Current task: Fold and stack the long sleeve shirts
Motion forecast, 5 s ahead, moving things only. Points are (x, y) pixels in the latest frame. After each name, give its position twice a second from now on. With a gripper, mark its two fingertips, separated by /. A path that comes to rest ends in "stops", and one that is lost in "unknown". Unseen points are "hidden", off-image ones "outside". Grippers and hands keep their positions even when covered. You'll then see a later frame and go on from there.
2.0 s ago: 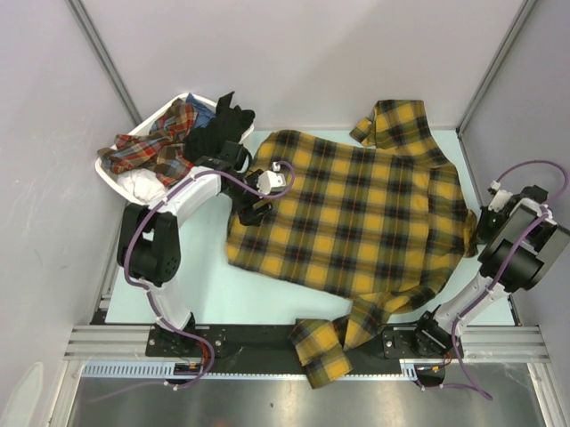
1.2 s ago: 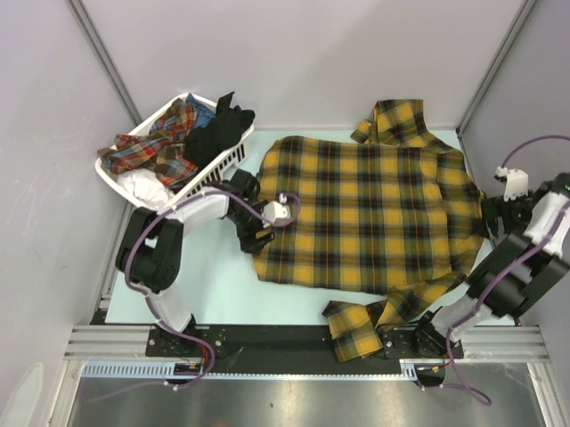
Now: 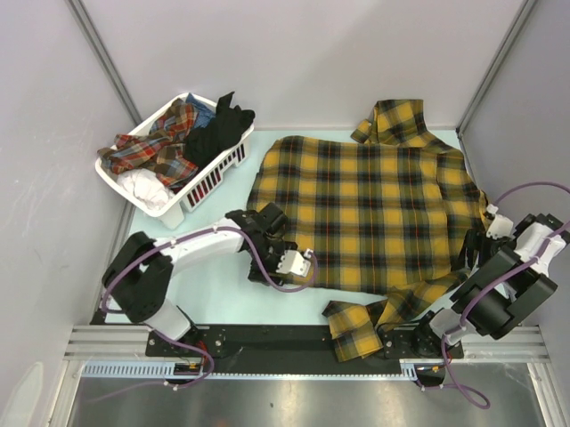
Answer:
robot's left gripper: (277, 263)/(269, 284) (262, 266)/(262, 266) (255, 261)/(255, 261) (255, 261)/(255, 261) (255, 261)/(255, 261) (254, 260)/(254, 260) (253, 260)/(253, 260) (252, 259)/(252, 259) (247, 256)/(247, 256) stops
robot's right gripper: (453, 270)/(474, 276) (456, 270)/(475, 282) (455, 270)/(468, 281) (456, 279)/(462, 284) (451, 289)/(454, 291) (465, 288)/(471, 291) (447, 282)/(457, 286) (457, 288)/(457, 288) (453, 280)/(468, 275) (419, 307)/(424, 295) (417, 316)/(419, 303)

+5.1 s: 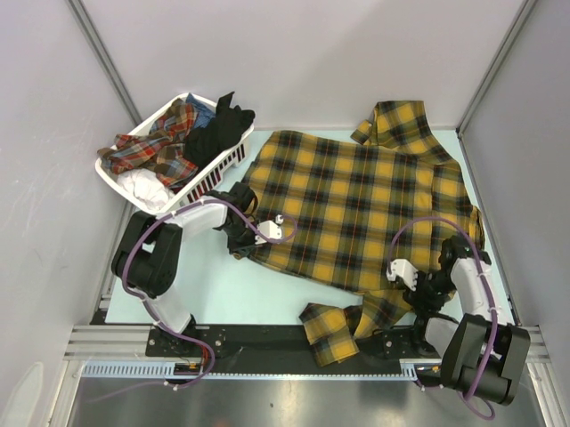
yellow plaid long sleeve shirt: (367, 220) (367, 220) (366, 220) (367, 208) (366, 195) stops
robot's left gripper: (245, 256)/(245, 256) (245, 256)/(245, 256) (243, 257)/(243, 257) (245, 236)/(245, 236) (258, 197)/(258, 197) (259, 194)/(259, 194) (250, 189)/(252, 196) (247, 182)/(251, 193) (257, 188)/(259, 201) stops
robot's right gripper: (416, 313)/(418, 301) (414, 307)/(414, 289) (411, 297)/(411, 297) (424, 266)/(424, 266) (421, 215)/(421, 215) (420, 207)/(420, 207) (425, 213)/(435, 202) (430, 210)/(442, 201) (432, 217)/(442, 205) (427, 217)/(430, 210) (428, 215)/(431, 206)

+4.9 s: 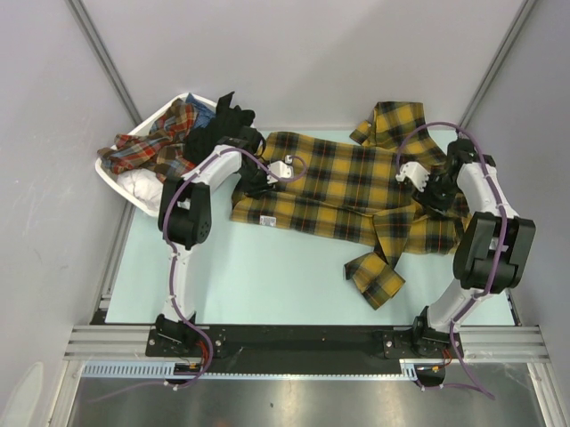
robot's left gripper: (260, 189)/(260, 199) (260, 189)/(260, 199) (259, 195)/(259, 195) (249, 201)/(249, 201) (240, 223)/(240, 223) (251, 205)/(251, 205) (252, 209)/(252, 209) (259, 190)/(262, 207) (348, 253)/(337, 274) (352, 260)/(343, 278) (253, 220)/(252, 236)
robot's right gripper: (429, 214)/(431, 206) (424, 220)/(426, 211) (429, 214)/(429, 214) (447, 215)/(447, 215) (448, 251)/(448, 251) (443, 246)/(443, 246) (438, 246)/(438, 246) (444, 237)/(455, 233) (439, 246)/(452, 246) (443, 252)/(453, 252) (446, 255)/(454, 254)

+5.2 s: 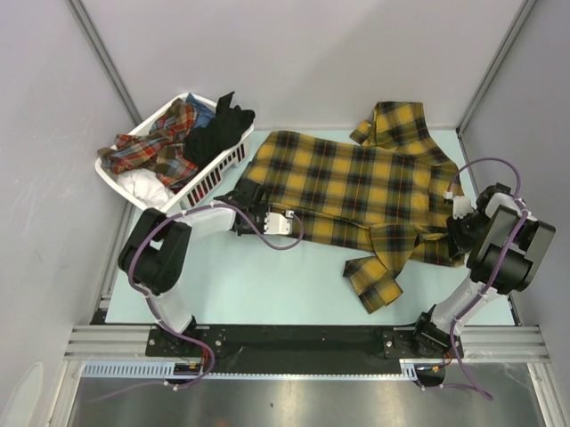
robot's left gripper: (251, 225)/(251, 227) (247, 242)/(246, 250) (370, 249)/(355, 275) (375, 309)/(361, 320) (375, 251)/(375, 251) (362, 201)/(362, 201) (361, 185)/(362, 185) (321, 180)/(343, 188) (332, 203)/(330, 240) (337, 238)/(337, 238) (328, 182)/(328, 182)
robot's right gripper: (451, 256)/(454, 256) (455, 265)/(456, 264) (445, 250)/(467, 242) (436, 248)/(456, 242) (432, 226)/(447, 221) (397, 215)/(408, 206) (353, 214)/(367, 201) (366, 207)/(366, 207) (346, 228)/(346, 228) (348, 232)/(346, 223) (374, 174)/(389, 155)

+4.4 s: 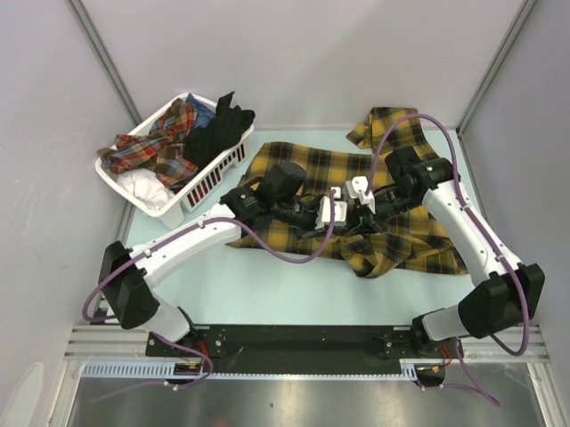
robot's left gripper: (337, 234)/(337, 237) (329, 198)/(329, 198) (335, 177)/(335, 177) (329, 185)/(335, 179) (283, 142)/(304, 161) (339, 180)/(341, 219) (337, 156)/(337, 156) (328, 167)/(328, 167) (329, 173)/(329, 173) (309, 177)/(325, 165) (302, 158)/(314, 197)
robot's right gripper: (344, 234)/(344, 234) (376, 176)/(390, 157) (331, 203)/(343, 177) (335, 185)/(335, 185) (353, 182)/(353, 182) (345, 208)/(345, 208) (377, 199)/(388, 178) (358, 208)/(370, 184) (315, 212)/(324, 191) (352, 175)/(352, 175) (361, 186)/(361, 186)

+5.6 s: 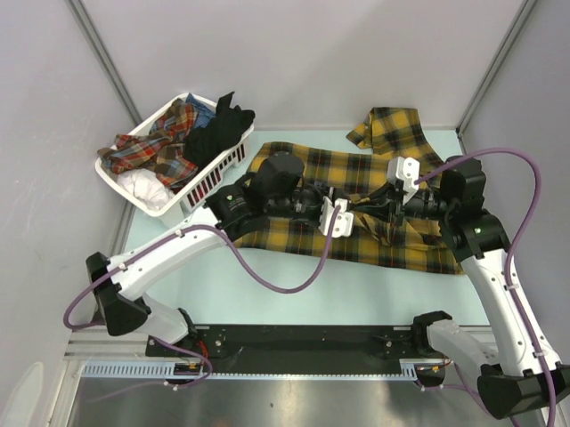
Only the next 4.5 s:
robot's left gripper: (347, 198)/(345, 213) (375, 126)/(375, 126) (366, 124)/(366, 124) (367, 105)/(367, 105) (366, 125)/(366, 125) (363, 145)/(363, 145) (364, 151)/(364, 151) (360, 153)/(360, 153) (358, 151)/(358, 153) (349, 158)/(350, 159)
robot's right gripper: (353, 204)/(353, 204) (418, 174)/(434, 162) (411, 227)/(413, 224) (382, 234)/(384, 230) (415, 219)/(423, 215) (456, 234)/(469, 232) (457, 270)/(469, 271) (458, 252)/(469, 252) (453, 253)/(462, 252) (463, 265)/(463, 265)

